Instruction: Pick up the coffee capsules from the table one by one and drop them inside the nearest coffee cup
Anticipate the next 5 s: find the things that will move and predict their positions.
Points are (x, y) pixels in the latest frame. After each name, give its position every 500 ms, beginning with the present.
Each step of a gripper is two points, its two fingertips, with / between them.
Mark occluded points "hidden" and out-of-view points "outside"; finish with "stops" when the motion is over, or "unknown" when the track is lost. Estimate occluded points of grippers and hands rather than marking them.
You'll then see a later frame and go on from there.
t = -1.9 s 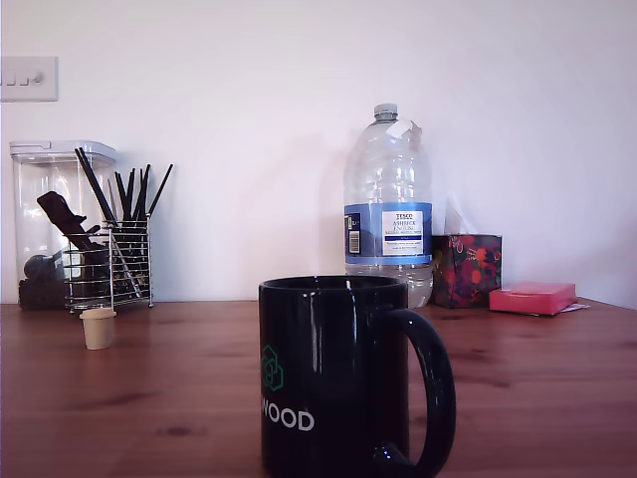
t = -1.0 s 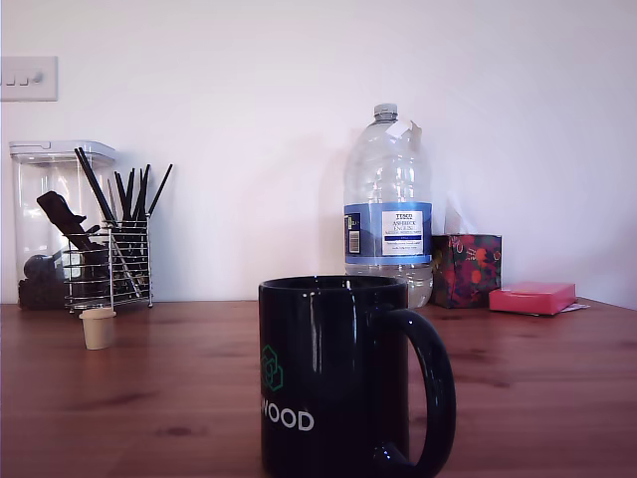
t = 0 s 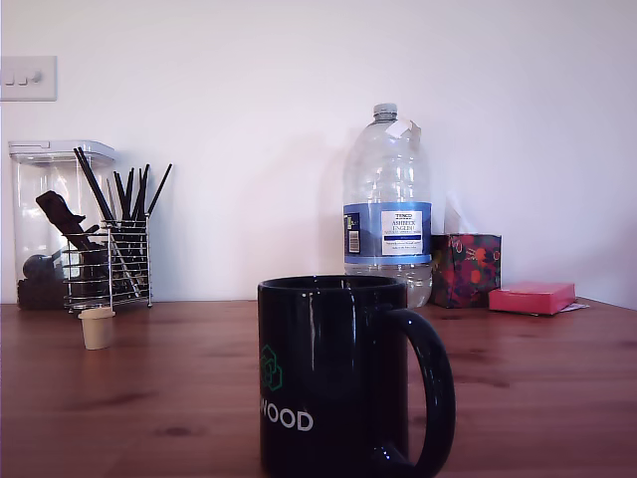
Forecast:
beige coffee capsule: (98, 328) (98, 328) (98, 328) (98, 328) (98, 328) (103, 312) (111, 292) (118, 273) (155, 172) (183, 125) (226, 125)
black robot gripper: outside outside (11, 288)/(19, 280) (48, 310)/(65, 299) (86, 332)/(110, 319) (103, 323)/(124, 312) (115, 306)/(129, 298) (127, 290)/(134, 285) (173, 188)/(169, 183) (204, 143)/(193, 141) (245, 147)/(230, 149)

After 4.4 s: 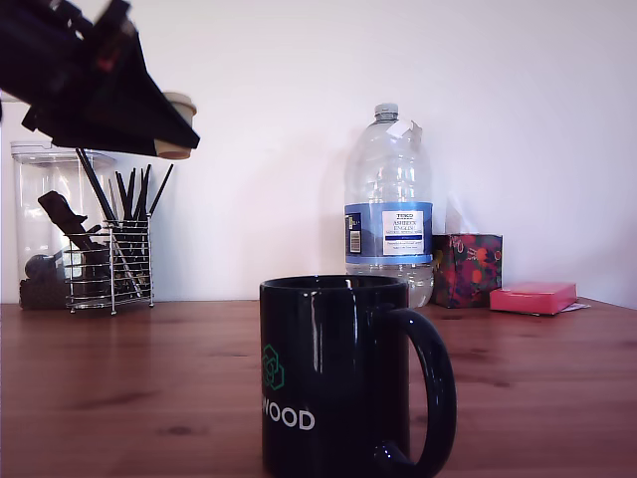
beige coffee capsule: (174, 125) (217, 125) (261, 125) (300, 124) (321, 173) (316, 183) (315, 235) (322, 308) hidden hidden hidden
black robot gripper: (196, 142)/(186, 139) (237, 147)/(223, 147) (278, 151)/(260, 155) (316, 154)/(293, 162) (331, 208)/(301, 205) (323, 218)/(294, 212) (319, 220)/(290, 217) (317, 213)/(291, 215) (296, 201)/(277, 203) (230, 203)/(218, 205) (171, 210)/(166, 211)

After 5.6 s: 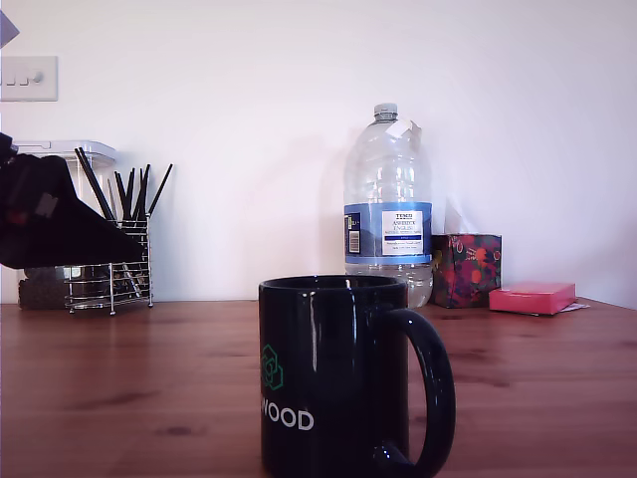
black robot gripper: (141, 254)/(138, 253) (133, 281)/(130, 279) (170, 287)/(166, 286) (190, 325)/(185, 322) (203, 310)/(198, 309) (226, 324)/(222, 321) (236, 341)/(233, 338) (270, 360)/(266, 354) (304, 378)/(300, 370) (325, 363)/(320, 356) (338, 355)/(332, 348)

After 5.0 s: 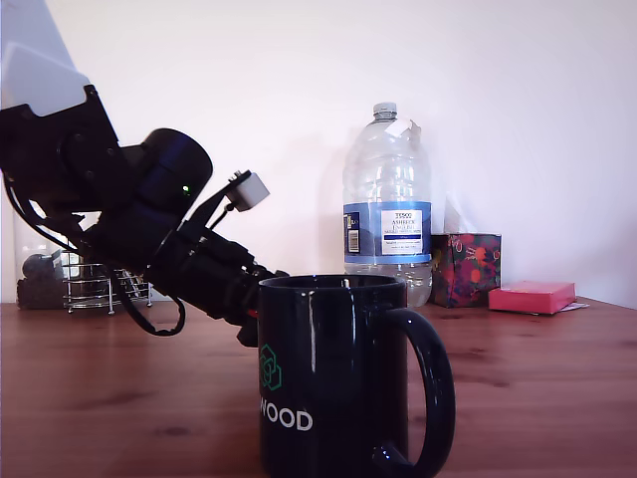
blue coffee capsule: hidden hidden hidden hidden (304, 229) (279, 186) (267, 161) (259, 139) (276, 135) (324, 185) (335, 234)
black robot gripper: (338, 354)/(332, 347) (337, 366)/(331, 357) (336, 379)/(330, 366) (333, 373)/(328, 364) (322, 284)/(317, 278) (298, 205)/(290, 204) (287, 182)/(276, 184) (281, 165)/(263, 173) (294, 164)/(272, 171) (332, 214)/(307, 213) (339, 266)/(313, 258)

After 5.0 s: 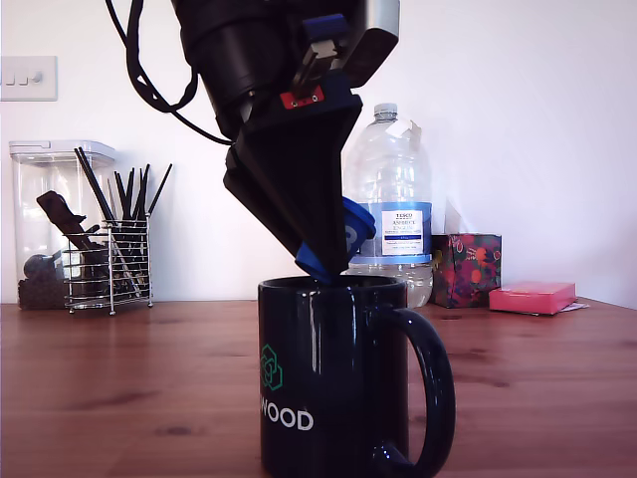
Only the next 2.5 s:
black robot gripper: (339, 271)/(314, 263) (339, 271)/(314, 263) (345, 272)/(310, 271) (368, 242)/(339, 246) (309, 148)/(298, 148) (160, 144)/(153, 143)

